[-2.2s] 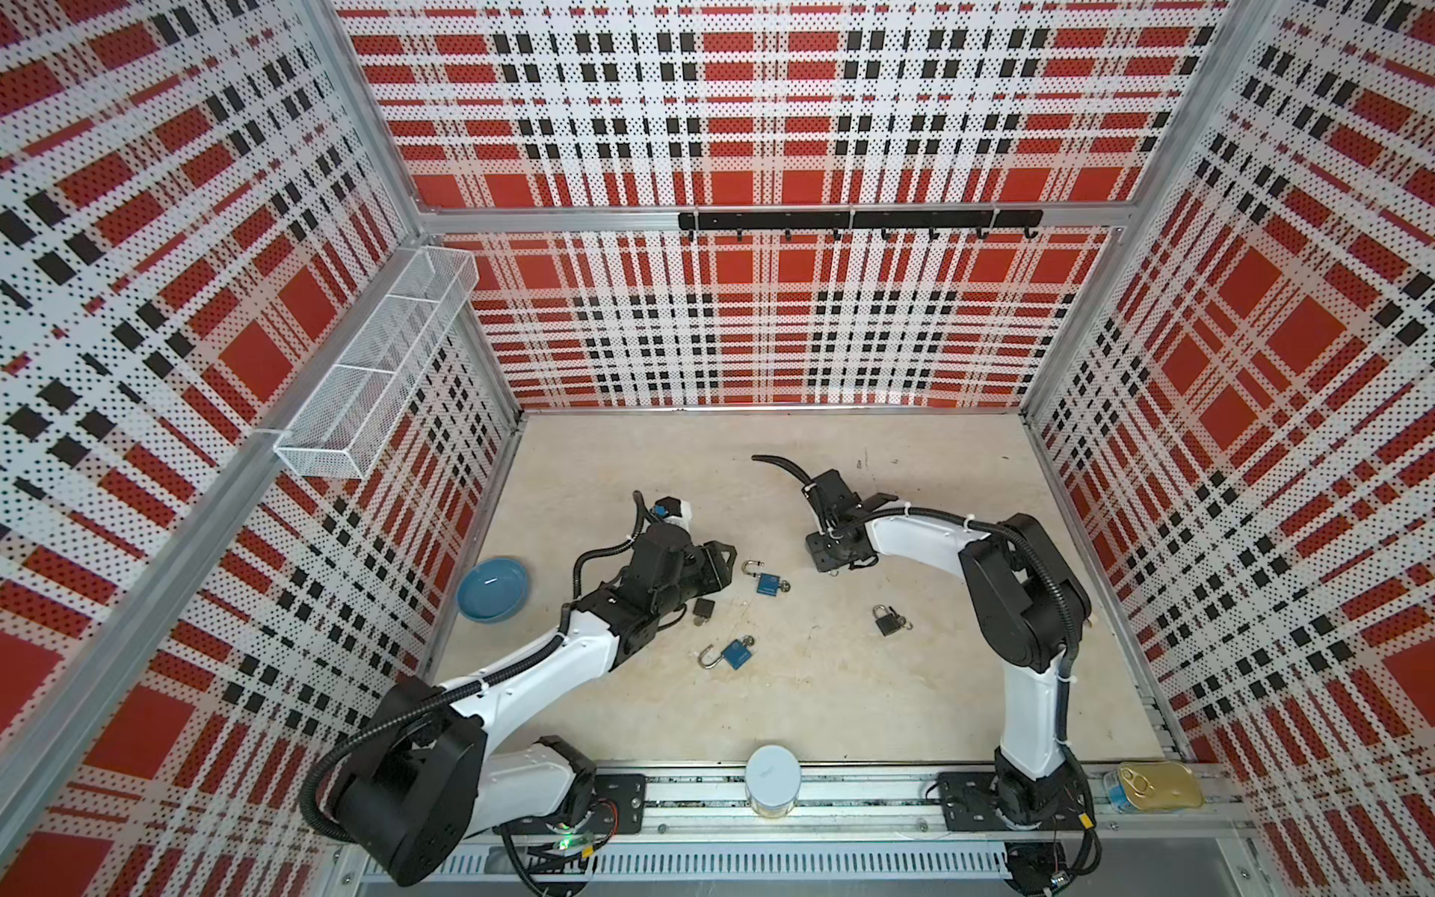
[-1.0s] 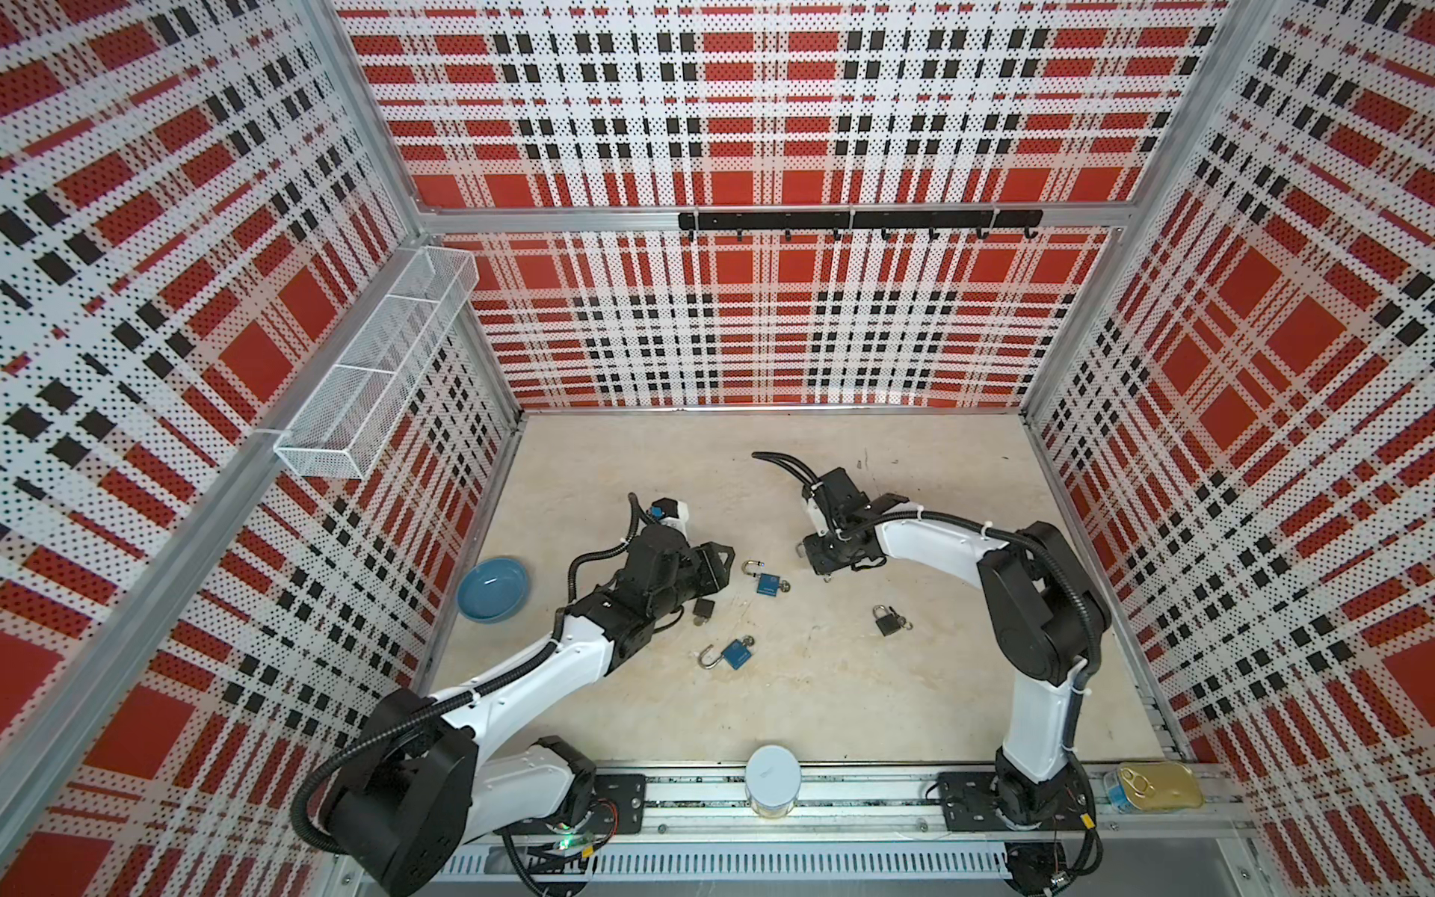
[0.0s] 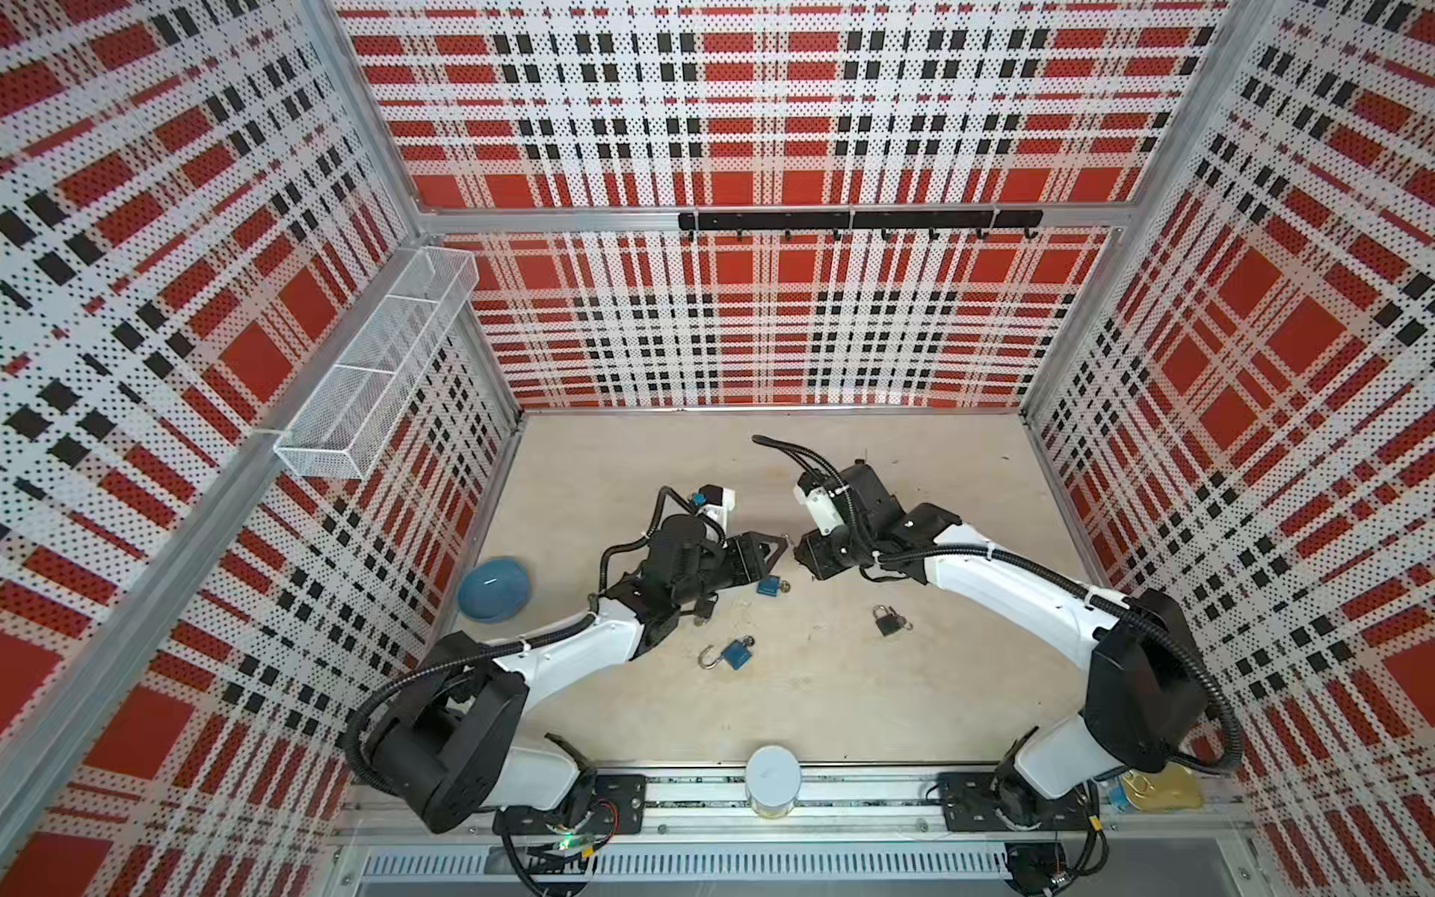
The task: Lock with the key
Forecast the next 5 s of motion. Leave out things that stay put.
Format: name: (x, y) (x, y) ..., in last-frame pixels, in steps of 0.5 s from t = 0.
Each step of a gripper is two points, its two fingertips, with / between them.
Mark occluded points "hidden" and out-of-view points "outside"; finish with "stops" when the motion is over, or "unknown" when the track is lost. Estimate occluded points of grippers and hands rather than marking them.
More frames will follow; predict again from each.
small black padlock: (798, 549) (795, 550) (795, 552) (797, 545) (801, 529) (805, 514) stops
robot's left gripper: (770, 548)/(786, 544) (777, 547)/(791, 543) (781, 545)/(788, 543) (787, 539)/(788, 538) (780, 514)/(781, 514) (789, 500)/(789, 499) stops
robot's right gripper: (798, 555)/(810, 549) (795, 558)/(808, 552) (793, 561)/(806, 554) (797, 556)/(812, 550) (800, 554)/(826, 537) (813, 546)/(835, 530) (807, 532)/(822, 521) (806, 527)/(817, 519) stops

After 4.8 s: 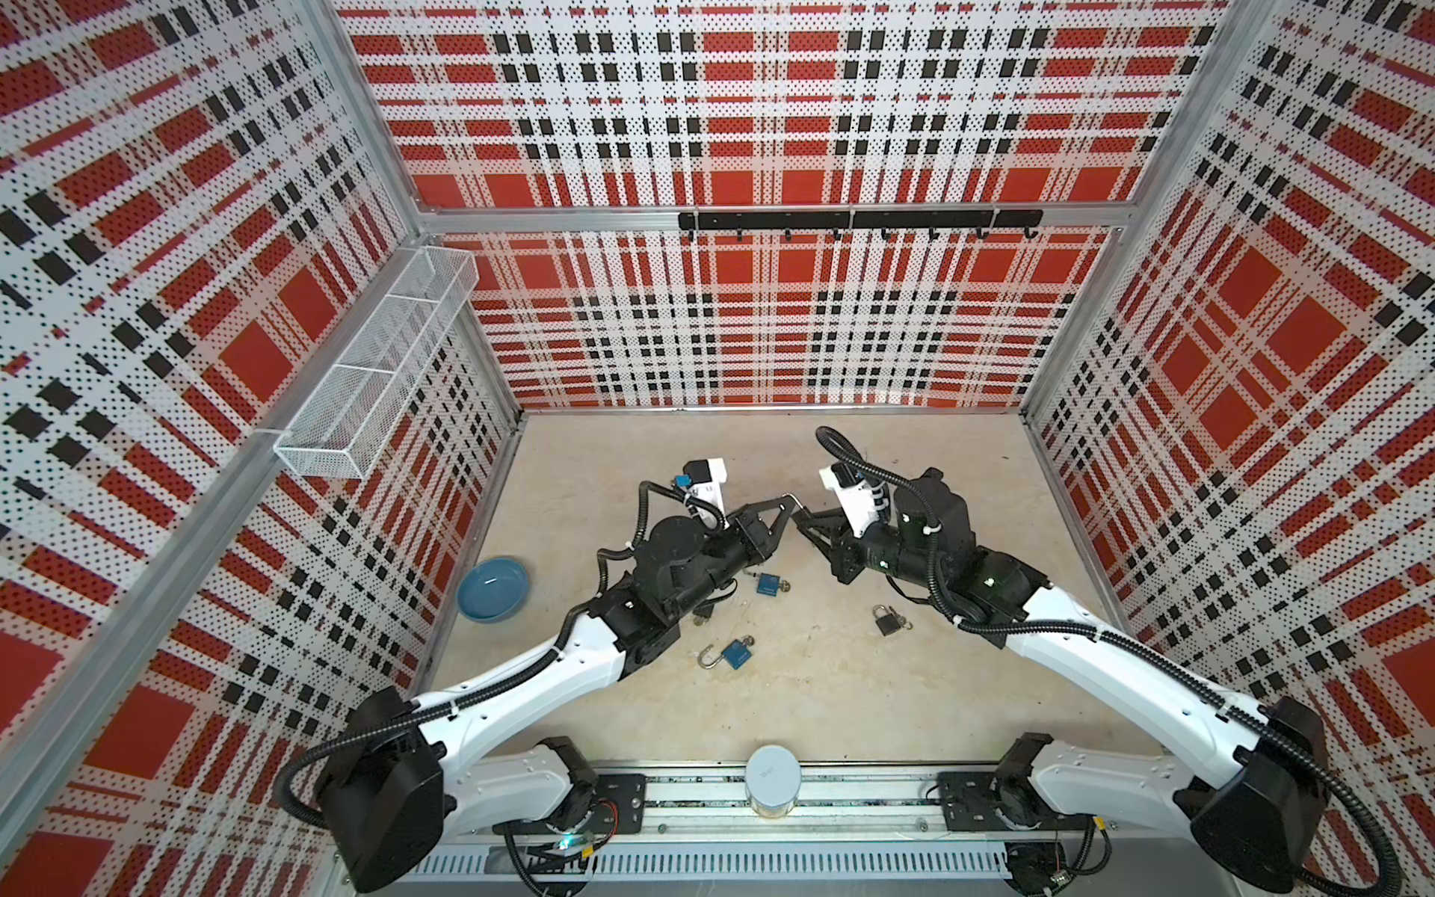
small black padlock: (803, 514) (807, 511) (803, 556) stops
robot's left gripper: (791, 503)/(792, 503) (741, 490)/(758, 485) (759, 517)/(770, 519) (784, 542)/(790, 544) (781, 551)/(785, 552) stops
robot's right gripper: (802, 523)/(807, 519) (814, 526)/(818, 523) (811, 568)/(813, 565) (807, 578)/(808, 575) (805, 574)/(806, 571) stops

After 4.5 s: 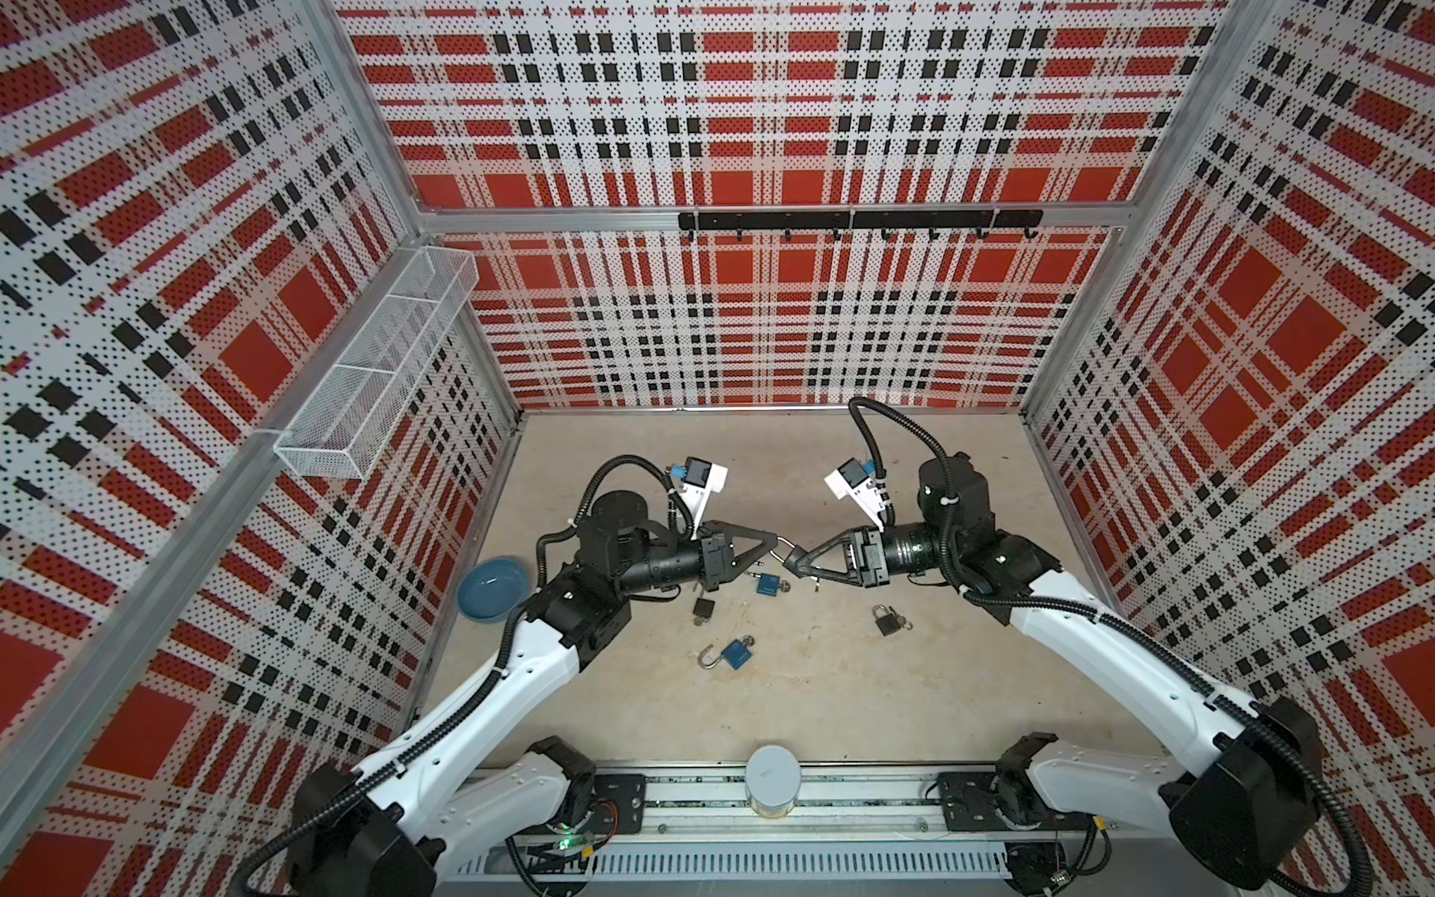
small black padlock: (794, 558) (796, 563) (798, 567) (794, 570) (787, 572) (787, 572) (783, 561) (778, 534) (789, 514) (816, 509) (814, 509)
small silver key: (814, 581) (816, 584) (818, 588) (814, 590) (809, 592) (809, 592) (803, 581) (794, 545) (807, 527) (832, 523) (830, 523)
robot's left gripper: (776, 542)/(776, 543) (778, 549)/(779, 550) (785, 556)/(786, 556) (781, 557)/(782, 557) (778, 557)/(782, 558) (781, 558)/(782, 558) (773, 547)/(774, 547) (766, 522)/(767, 522) (780, 505)/(781, 505) (806, 498)/(806, 498) (803, 496)/(804, 496)
robot's right gripper: (797, 568)/(798, 567) (797, 570)/(797, 569) (798, 574)/(798, 574) (795, 577)/(796, 576) (789, 579)/(790, 577) (789, 577)/(789, 576) (785, 567)/(787, 561) (811, 546)/(815, 540) (830, 544)/(835, 539) (825, 537)/(828, 534) (826, 527)/(827, 525)

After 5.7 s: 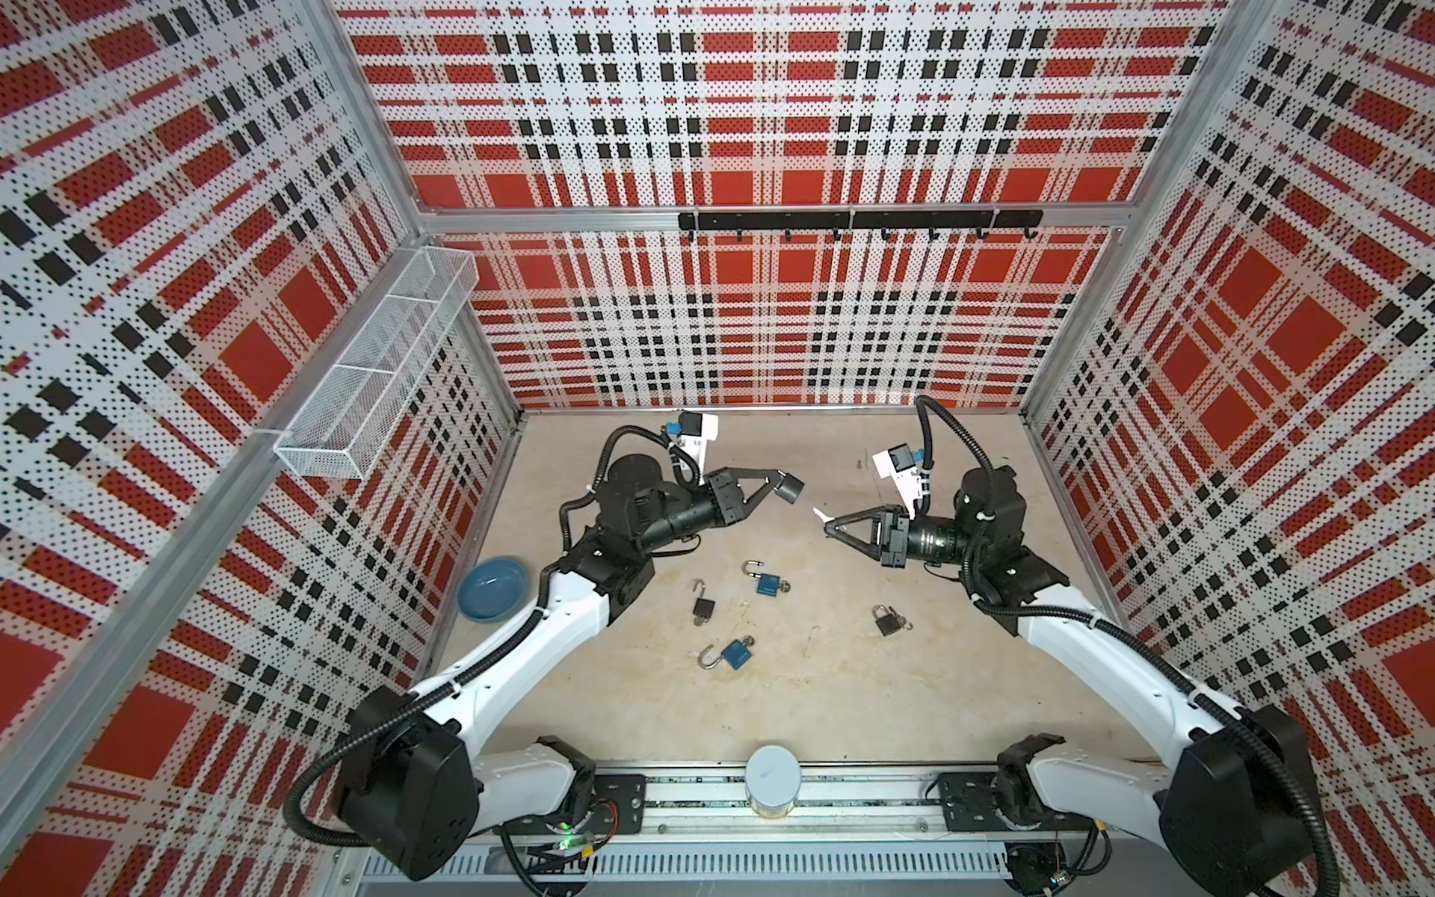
small black padlock: (787, 484) (816, 530) (849, 562) (861, 569) (862, 574) (861, 576) (859, 576) (859, 576) (859, 576) (859, 576) hidden
small silver key: (821, 516) (871, 526) (901, 537) (902, 547) (901, 550) (901, 552) (888, 557) (869, 556) (864, 558) (863, 558) hidden
robot's left gripper: (777, 477)/(778, 477) (803, 506)/(804, 506) (850, 557)/(851, 557) (862, 563)/(863, 563) (861, 567)/(862, 566) (849, 569)/(863, 567) (826, 540)/(842, 537) (799, 519)/(815, 515) (788, 527)/(803, 522) (787, 522)/(801, 517) (743, 529)/(759, 524)
robot's right gripper: (827, 527)/(828, 527) (879, 531)/(880, 531) (906, 551)/(906, 551) (905, 559)/(906, 559) (903, 561)/(903, 562) (904, 563)/(905, 563) (894, 568)/(895, 569) (872, 564)/(873, 565) (866, 564)/(871, 566) (870, 564)/(876, 566) (836, 561)/(849, 559)

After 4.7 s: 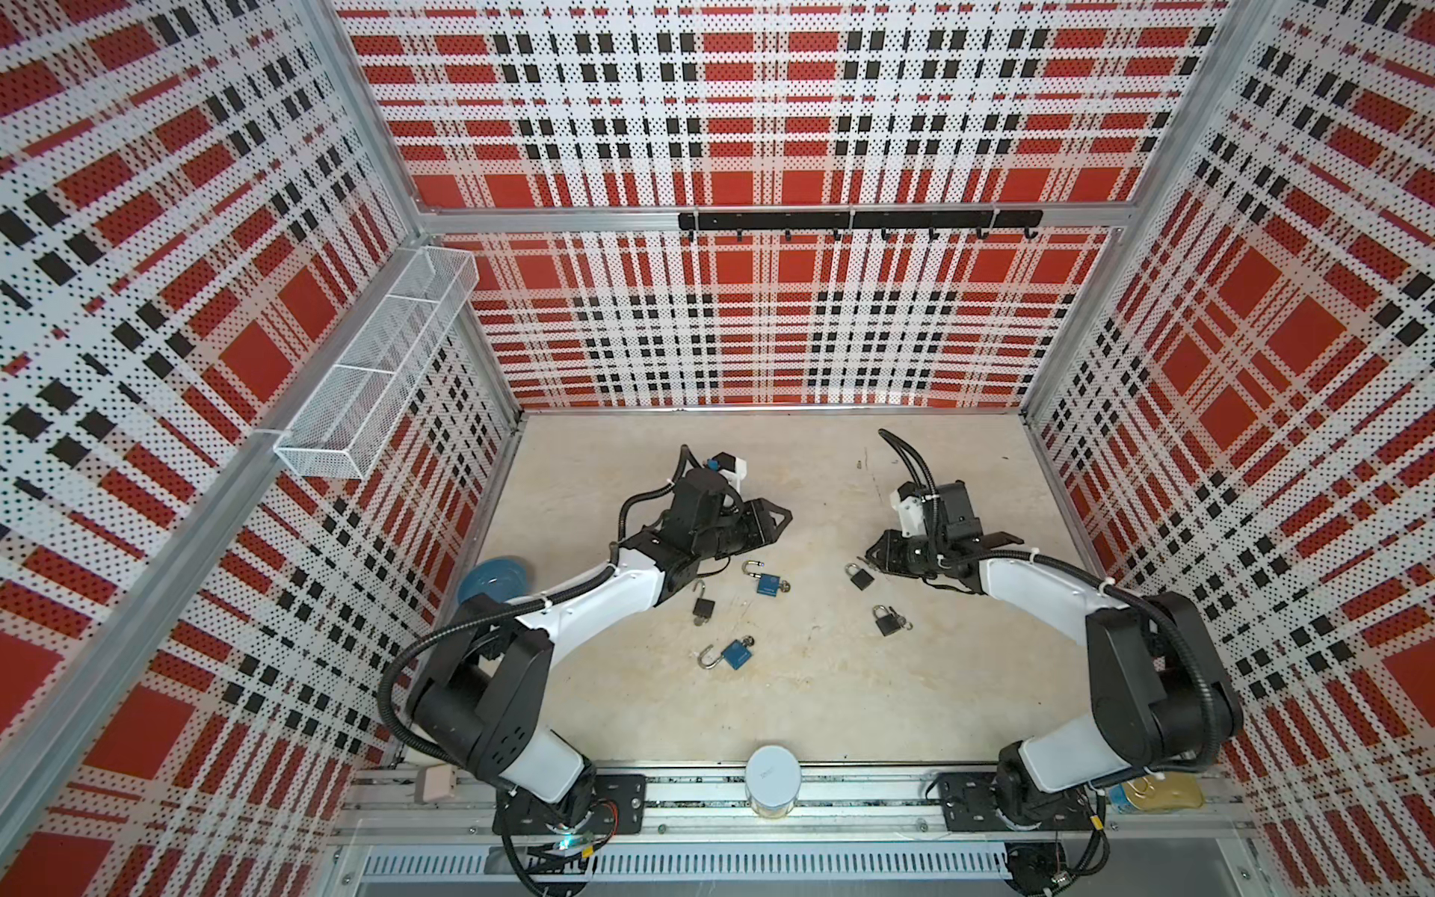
robot's left gripper: (775, 520)/(789, 515) (712, 545)/(730, 540) (665, 564)/(686, 554) (653, 566)/(674, 554) (656, 570)/(677, 558) (656, 572)/(677, 560) (656, 572)/(677, 560) (654, 572)/(675, 560) (653, 572)/(674, 560) (669, 570)/(687, 562) (730, 563)/(746, 556)
robot's right gripper: (866, 555)/(875, 556) (810, 562)/(827, 556) (766, 569)/(784, 558) (757, 583)/(776, 571) (754, 588)/(773, 575) (757, 602)/(777, 587) (755, 600)/(774, 582) (758, 598)/(773, 584) (756, 595)/(770, 583) (762, 581)/(776, 568) (774, 583)/(788, 569)

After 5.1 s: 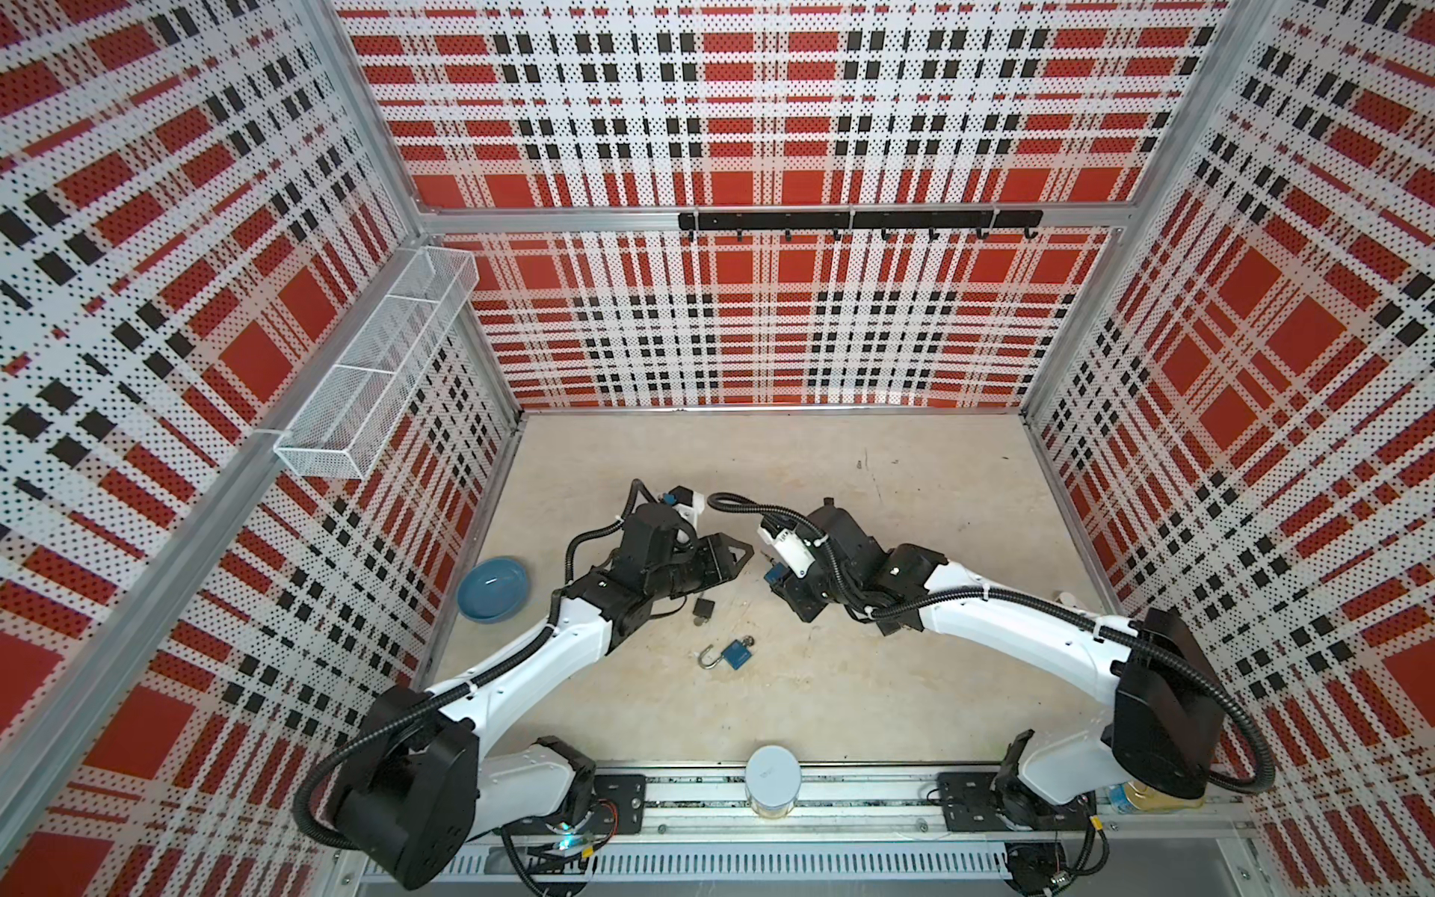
blue padlock with key: (776, 574) (776, 574) (776, 574) (778, 574) (776, 576) (778, 576) (802, 560) (820, 535) (823, 526) stops
robot's left gripper: (736, 557)/(752, 551) (759, 554)/(771, 547) (770, 547)/(776, 544) (776, 541)/(778, 540) (776, 546)/(782, 542) (782, 542)/(783, 542) (793, 536)/(794, 535) (813, 497)/(813, 496) (816, 493)/(817, 492) (816, 492)/(817, 491) (787, 484)/(797, 473)
robot's right gripper: (775, 586)/(789, 572) (775, 584)/(790, 569) (775, 585)/(789, 570) (776, 584)/(791, 570) (775, 586)/(789, 572) (776, 586)/(790, 571) (816, 553)/(842, 538) (824, 548)/(840, 534) (822, 539)/(830, 531) stops

